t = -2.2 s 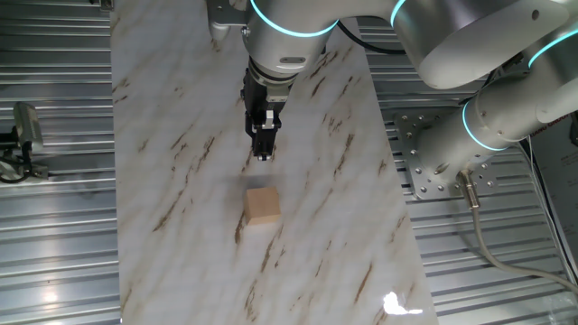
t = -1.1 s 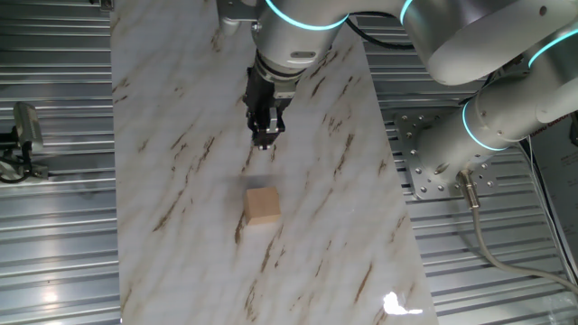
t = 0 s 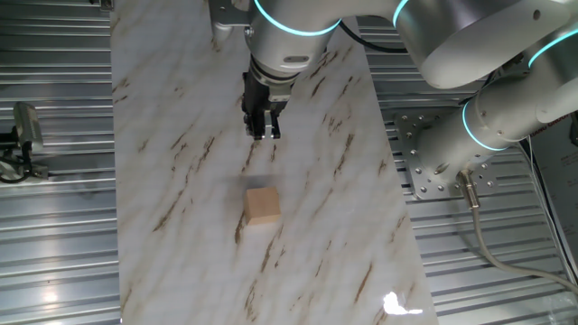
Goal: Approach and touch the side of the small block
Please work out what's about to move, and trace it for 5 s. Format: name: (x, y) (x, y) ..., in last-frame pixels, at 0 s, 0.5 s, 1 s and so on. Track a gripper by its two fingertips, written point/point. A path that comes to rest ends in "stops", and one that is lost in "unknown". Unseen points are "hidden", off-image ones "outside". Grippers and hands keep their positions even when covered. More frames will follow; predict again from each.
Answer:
gripper: (252, 132)/(252, 132) (251, 133)/(251, 133) (248, 137)/(248, 137) (246, 144)/(246, 144) (246, 149)/(246, 149) (247, 157)/(247, 157) (248, 168)/(248, 168) stops

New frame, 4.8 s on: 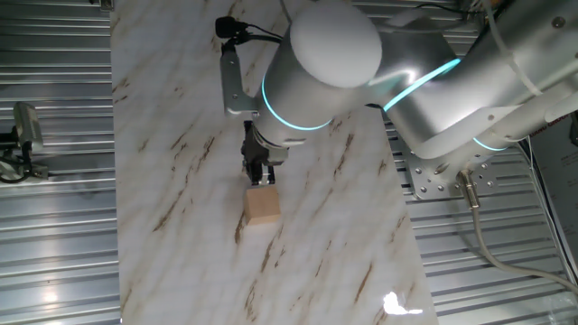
gripper: (249, 168)/(249, 168) (250, 168)/(250, 168) (250, 169)/(250, 169) (250, 168)/(250, 168) (247, 172)/(247, 172) (251, 177)/(251, 177) (253, 178)/(253, 178) stops

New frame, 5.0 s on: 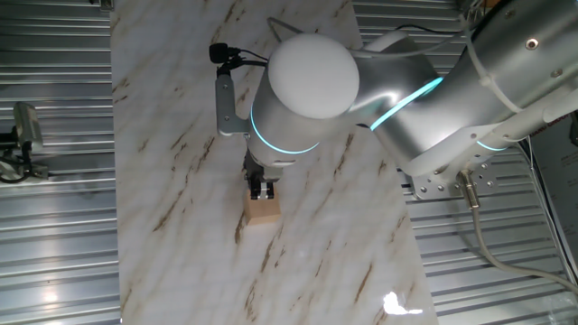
gripper: (252, 181)/(252, 181) (253, 181)/(253, 181) (253, 181)/(253, 181) (253, 181)/(253, 181) (253, 181)/(253, 181) (251, 185)/(251, 185) (251, 192)/(251, 192) (250, 195)/(250, 195) (248, 193)/(248, 193) (246, 187)/(246, 187) (238, 170)/(238, 170)

